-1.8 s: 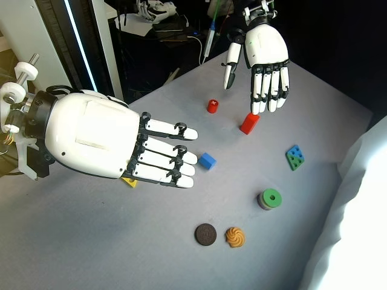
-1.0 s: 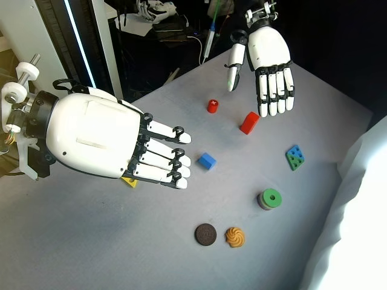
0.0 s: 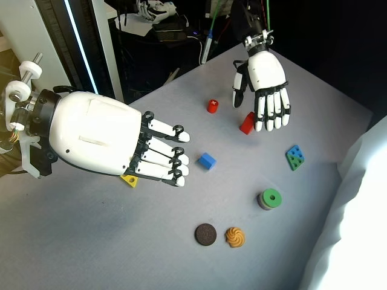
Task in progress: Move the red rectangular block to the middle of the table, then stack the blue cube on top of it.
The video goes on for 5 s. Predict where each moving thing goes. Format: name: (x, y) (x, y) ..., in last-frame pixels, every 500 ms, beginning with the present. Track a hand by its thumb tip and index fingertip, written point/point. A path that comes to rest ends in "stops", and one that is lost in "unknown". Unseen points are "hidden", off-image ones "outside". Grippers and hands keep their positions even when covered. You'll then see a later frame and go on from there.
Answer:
red rectangular block: (249, 123) (249, 123) (249, 123) (249, 123) (249, 123) (249, 123) (249, 123) (248, 123) (247, 122) (249, 123) (241, 123)
right robot hand: (236, 106)/(258, 130) (239, 111)/(262, 134) (243, 117)/(265, 138) (240, 120)/(263, 140) (240, 121)/(263, 141) (240, 121)/(263, 141) (240, 122)/(262, 141) (239, 123)/(254, 137) (238, 124)/(249, 135) (238, 125)/(250, 136) (230, 124)/(242, 137)

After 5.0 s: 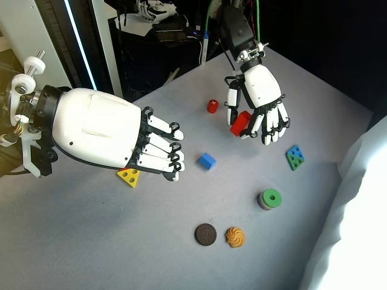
red rectangular block: (241, 123) (232, 129) (223, 135) stops
left robot hand: (137, 126)/(182, 136) (137, 126)/(182, 136) (137, 126)/(182, 136) (137, 126)/(182, 136) (137, 126)/(182, 136) (137, 126)/(182, 136) (142, 131)/(186, 142) (161, 144)/(201, 155) (192, 153)/(230, 160) (208, 152)/(246, 160) (209, 156)/(243, 163)
right robot hand: (230, 124)/(242, 137) (222, 130)/(233, 143) (213, 135)/(224, 149) (213, 136)/(224, 150) (213, 137)/(224, 150) (210, 138)/(229, 154) (211, 138)/(246, 158) (223, 132)/(267, 150) (242, 117)/(283, 130) (249, 106)/(289, 117) (250, 106)/(289, 116)

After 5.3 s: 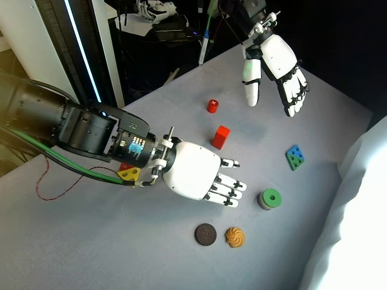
left robot hand: (206, 158)/(239, 164) (205, 161)/(244, 173) (210, 153)/(246, 164) (206, 154)/(240, 165) (205, 155)/(237, 166) (206, 155)/(232, 167) (206, 156)/(227, 167) (207, 157)/(221, 168) (214, 154)/(225, 165) (230, 141)/(241, 151) (237, 125)/(248, 132)

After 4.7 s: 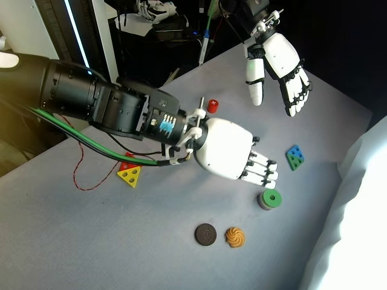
left robot hand: (238, 134)/(249, 143) (236, 118)/(248, 125) (240, 115)/(252, 121) (241, 114)/(253, 121) (239, 117)/(251, 124) (237, 120)/(248, 127) (234, 122)/(246, 129) (234, 123)/(246, 130) (233, 122)/(250, 131) (233, 120)/(264, 133) (220, 123)/(266, 138)

